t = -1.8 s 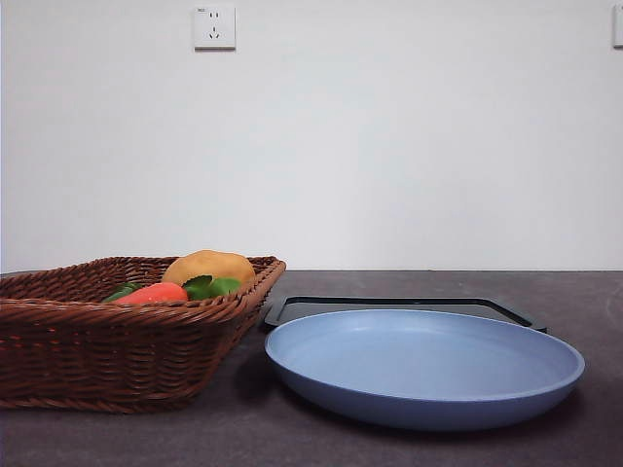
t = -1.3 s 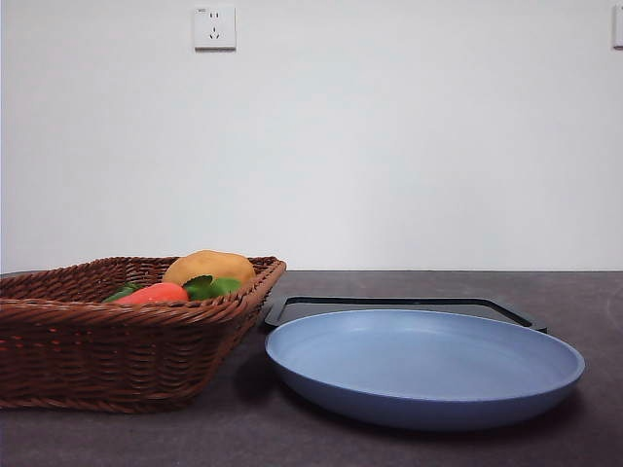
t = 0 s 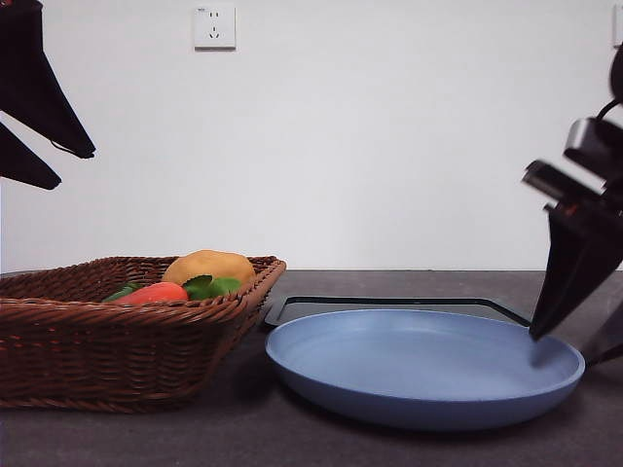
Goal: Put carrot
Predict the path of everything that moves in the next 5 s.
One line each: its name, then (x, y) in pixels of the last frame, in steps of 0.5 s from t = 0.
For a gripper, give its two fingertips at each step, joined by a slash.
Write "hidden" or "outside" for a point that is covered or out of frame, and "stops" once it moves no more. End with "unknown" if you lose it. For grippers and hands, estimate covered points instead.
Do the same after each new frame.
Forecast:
toy carrot with green leaves: (169, 297) (169, 297) (169, 297) (171, 297) (192, 219) (282, 102) (432, 213) (465, 247) (467, 277) (427, 276) (420, 289)
blue plate: (424, 369) (446, 370) (457, 264) (458, 259) (458, 262) (459, 272) (459, 278) (460, 281) (442, 300) (410, 290) (406, 303)
left gripper: (92, 153)/(57, 184) (102, 149)/(65, 177) (165, 251)/(124, 248) (170, 317)/(140, 305) (201, 235)/(174, 225) (328, 106)/(287, 99) (479, 222)/(434, 215) (492, 187)/(440, 204) (448, 95)/(398, 127) outside outside
right gripper: (533, 337)/(584, 365) (571, 356)/(585, 377) (585, 261)/(597, 282) (586, 256)/(598, 277) (587, 259)/(598, 280) (588, 268)/(599, 288) (590, 273)/(601, 293) (591, 277)/(602, 297) (568, 285)/(577, 300) (493, 283)/(506, 290) (490, 257)/(517, 271)

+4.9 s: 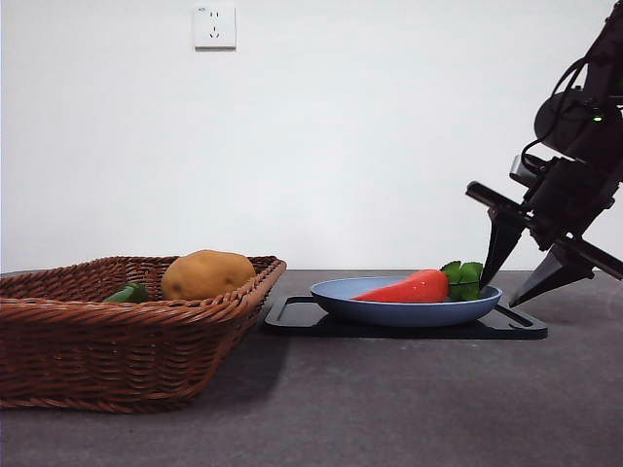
left gripper: outside (222, 0)/(205, 16) (65, 39)/(43, 61) outside outside outside outside outside outside outside outside
right gripper: (480, 289)/(511, 306) (528, 132)/(541, 135) (562, 47)/(568, 49) (580, 118)/(586, 121) (580, 120)/(586, 124) (580, 120)/(586, 124) (580, 120)/(586, 124) (580, 120)/(586, 124) outside outside outside

